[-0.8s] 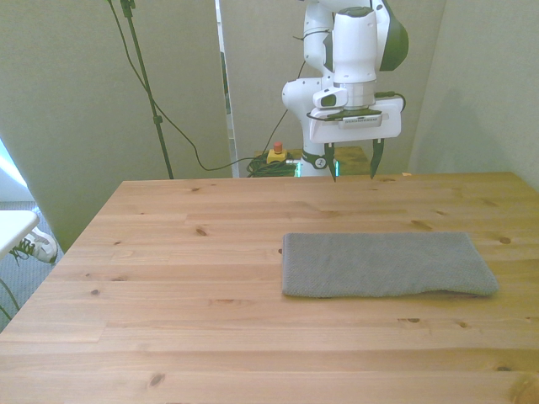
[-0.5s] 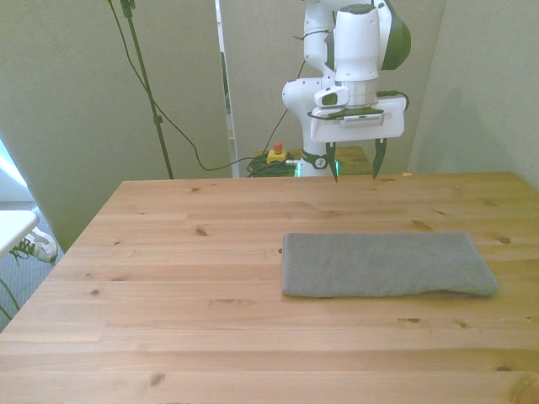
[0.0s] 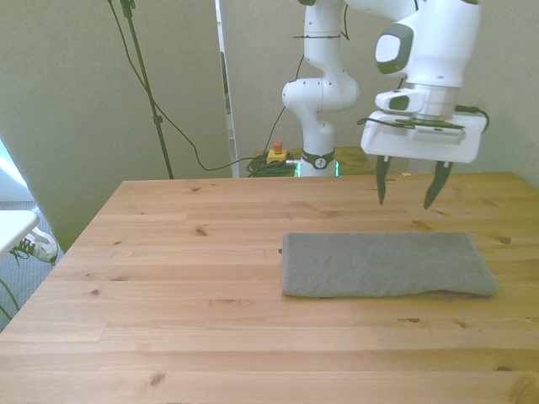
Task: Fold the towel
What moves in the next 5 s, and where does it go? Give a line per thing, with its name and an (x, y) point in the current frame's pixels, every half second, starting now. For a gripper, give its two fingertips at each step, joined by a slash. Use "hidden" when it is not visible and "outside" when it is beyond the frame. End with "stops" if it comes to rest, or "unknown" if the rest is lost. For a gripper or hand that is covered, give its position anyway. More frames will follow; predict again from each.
gray towel: (384, 264) (384, 264) (384, 264) (384, 264) (384, 264) (384, 264) (384, 264) (384, 262) (371, 255) (354, 252) (341, 254)
gripper: (380, 198)/(421, 202) (450, 215)/(488, 228) (469, 237)/(500, 256) (478, 241)/(504, 263) (461, 246)/(486, 269) (448, 247)/(472, 268) (457, 254)/(470, 265) (461, 252)/(465, 254) (433, 217)/(434, 217) (390, 204)/(391, 204) (347, 221)/(348, 221)

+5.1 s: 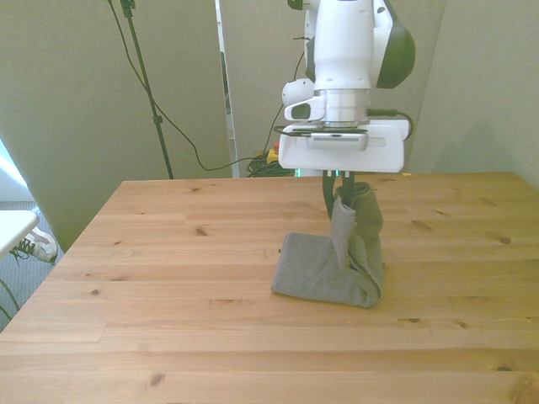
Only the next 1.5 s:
gray towel: (339, 254) (323, 256) stops
gripper: (338, 221)/(339, 221) (308, 227)/(309, 227) (306, 228)/(306, 228) (302, 226)/(310, 226)

